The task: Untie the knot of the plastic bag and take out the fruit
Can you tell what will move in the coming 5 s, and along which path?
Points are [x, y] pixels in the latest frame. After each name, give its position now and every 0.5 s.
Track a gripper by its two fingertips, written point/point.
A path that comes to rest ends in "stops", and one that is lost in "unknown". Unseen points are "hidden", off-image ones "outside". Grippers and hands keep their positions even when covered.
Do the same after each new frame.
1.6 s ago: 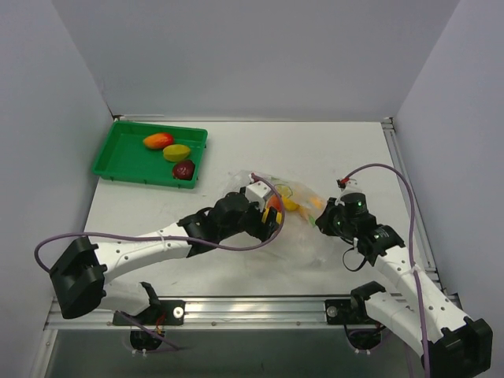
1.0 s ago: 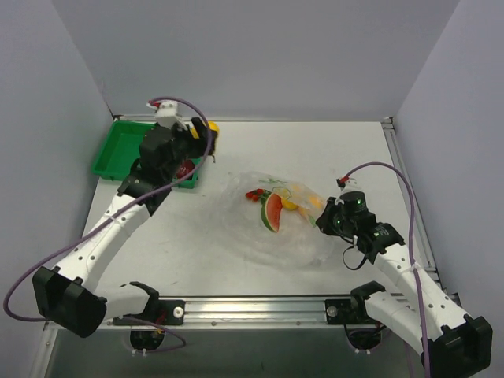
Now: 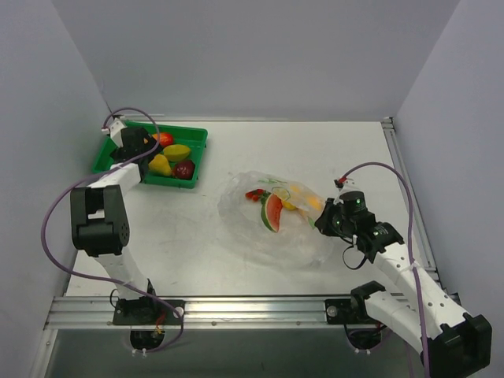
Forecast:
clear plastic bag: [277, 219] [277, 219] [277, 219] [276, 219] [274, 220] [273, 220] [274, 220] [274, 220] [277, 228] [271, 230] [271, 230]
watermelon slice: [272, 212] [272, 212] [272, 213] [272, 213] [272, 213] [271, 211] [269, 208] [264, 220] [280, 192] [250, 148] [145, 127]
yellow lemon: [289, 202] [289, 203] [289, 203] [288, 204] hidden hidden hidden [283, 207] [274, 211] [266, 220] [267, 221]
orange peach: [313, 205] [313, 205] [313, 205] [313, 205] [310, 207] [310, 207] [310, 206] [306, 207] [298, 206] stops
robot's left gripper: [137, 163]/[155, 147] [170, 147]/[195, 138] [232, 199]/[256, 207] [254, 217]/[272, 225] [257, 209]/[279, 214] [261, 211]/[276, 213] [250, 210]/[267, 215] [241, 228]/[256, 236] [260, 193]/[275, 203] [229, 142]/[246, 143] [133, 145]/[148, 136]
robot's right gripper: [316, 223]/[318, 223] [316, 223]/[318, 223] [316, 222]/[318, 222] [317, 224]/[319, 224] [310, 232]/[312, 232] [305, 234]/[307, 233] [310, 230]/[312, 230] [317, 212]/[319, 212] [315, 219]/[317, 219] stops

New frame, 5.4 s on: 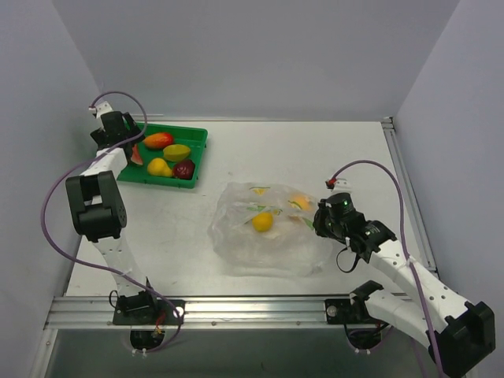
clear plastic bag: [271, 230] [271, 229] [272, 229] [272, 227] [272, 223] [271, 220] [270, 219] [267, 218] stops
yellow lemon: [262, 221] [263, 221] [264, 220] [265, 218] [266, 213] [268, 211] hidden hidden hidden hidden hidden
robot's left gripper: [115, 148]/[136, 136] [137, 152]/[159, 141] [206, 175]/[235, 181] [240, 217]/[267, 227] [232, 201]/[258, 206] [242, 200]/[271, 210] [253, 212]/[279, 221] [257, 206]/[281, 215] [257, 207]/[275, 214] [257, 200]/[277, 210] [258, 203]/[273, 218]
robot's right gripper: [314, 224]/[316, 224] [313, 221]/[315, 221] [312, 218]/[314, 218] [312, 217]/[314, 217] [312, 217]/[314, 217] [311, 218]/[313, 218] [310, 219]/[313, 219] [305, 226]/[307, 226] [302, 229]/[304, 229] [308, 224]/[310, 224] [310, 222]/[312, 222]

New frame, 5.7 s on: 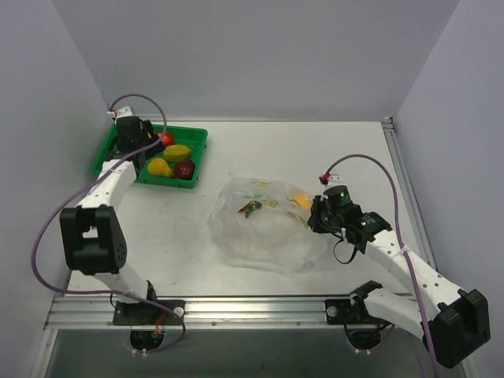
clear plastic bag: [266, 225] [266, 225] [265, 225] [259, 225] [252, 227] [247, 230] [250, 232] [253, 232] [248, 226] [242, 220] [241, 218]
yellow lemon: [148, 136] hidden [152, 154] stops
orange peach: [300, 202] [299, 202] [298, 202] [289, 204] [270, 211] [246, 221] [248, 228] [251, 226] hidden hidden hidden
red berry cluster with leaves: [250, 208] [250, 208] [250, 208] [247, 208] [242, 213] [239, 221] hidden hidden hidden hidden hidden
robot's left gripper: [142, 154]/[160, 145] [129, 154]/[149, 142] [165, 158]/[191, 154] [182, 188]/[206, 193] [183, 188]/[208, 194] [184, 188]/[208, 194] [200, 198]/[225, 206] [239, 220]/[263, 231] [235, 217]/[260, 223] [238, 210]/[263, 214] [232, 210]/[257, 212]
robot's right gripper: [309, 222]/[311, 222] [308, 223]/[310, 223] [305, 216]/[313, 216] [291, 211]/[319, 206] [298, 209]/[300, 208] [282, 212]/[284, 211] [283, 214]/[286, 214] [286, 216]/[288, 216] [287, 228]/[289, 228] [280, 230]/[282, 230] [276, 234]/[278, 233]

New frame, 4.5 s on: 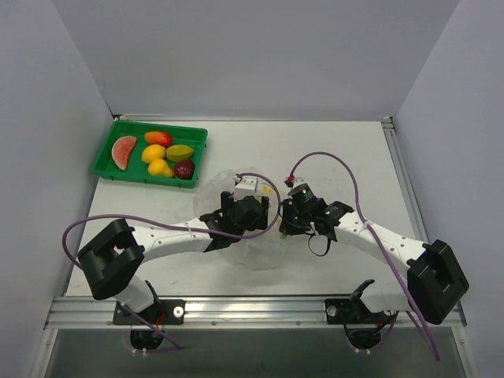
clear plastic bag: [242, 220] [241, 218] [245, 217] [267, 216] [267, 216] [265, 216] [265, 216] [268, 215] [271, 215] [270, 224] [272, 242]
orange peach: hidden hidden [249, 202] [257, 207] [169, 153] [135, 155] [136, 164] stops
red berry cluster with leaves: hidden hidden hidden [261, 198] [263, 198] [263, 198] [262, 196] [262, 195] [262, 194] [260, 201] [252, 234]
robot's left gripper: [238, 210]/[263, 214] [232, 210]/[257, 212] [237, 204]/[261, 208] [243, 205]/[263, 216] [157, 161]/[179, 152] [120, 162]/[140, 147] [124, 159]/[146, 145] [171, 176]/[197, 176] [177, 182]/[202, 186] [181, 182]/[206, 188] [192, 197]/[214, 205]
robot's right gripper: [280, 230]/[282, 230] [276, 234]/[278, 233] [282, 228]/[284, 228] [304, 219]/[306, 220] [306, 223]/[308, 223] [305, 224]/[307, 224] [301, 223]/[310, 223] [286, 201]/[313, 189] [270, 194]/[280, 185] [267, 196]/[269, 194] [279, 198]/[281, 197]

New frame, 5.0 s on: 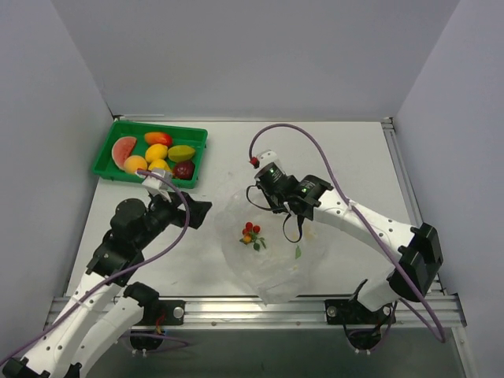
clear plastic bag: [272, 243] [276, 229] [276, 236] [272, 240] [262, 239] [259, 237] [269, 231] [281, 224] [289, 220] [290, 223] [289, 225]
red berry cluster with leaves: [252, 235] [257, 218] [258, 218] hidden hidden hidden hidden hidden [152, 141] [142, 144] [135, 146]
robot's left gripper: [188, 195]/[211, 202] [243, 226]/[261, 239] [246, 219]/[267, 225] [251, 213]/[272, 218] [253, 210]/[270, 214] [256, 212]/[256, 212] [260, 212]/[261, 213] [218, 166]/[219, 166] [147, 139]/[148, 139] [126, 141]/[146, 130] [105, 137]/[130, 122]
robot's right gripper: [277, 201]/[279, 199] [278, 192]/[280, 191] [279, 206]/[281, 206] [281, 211]/[284, 211] [276, 217]/[278, 217] [279, 218]/[281, 219] [293, 205]/[295, 206] [307, 200]/[309, 200] [313, 201]/[315, 201] [313, 202]/[315, 203] [309, 196]/[334, 199]

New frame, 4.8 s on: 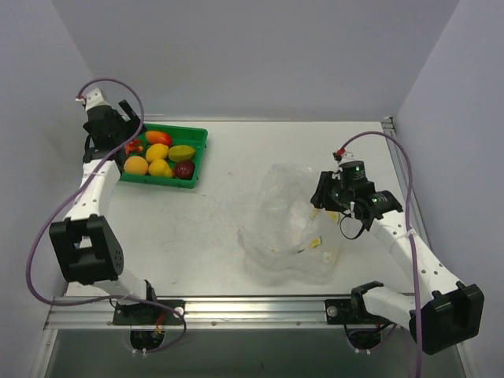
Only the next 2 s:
robot's left gripper: [117, 135]/[140, 122] [103, 165]/[135, 156] [89, 228]/[121, 218] [109, 235]/[137, 224] [105, 235]/[134, 222]
robot's right gripper: [312, 200]/[322, 201] [325, 193]/[357, 196] [361, 225]/[394, 228] [358, 230]/[391, 234] [357, 230]/[390, 234]

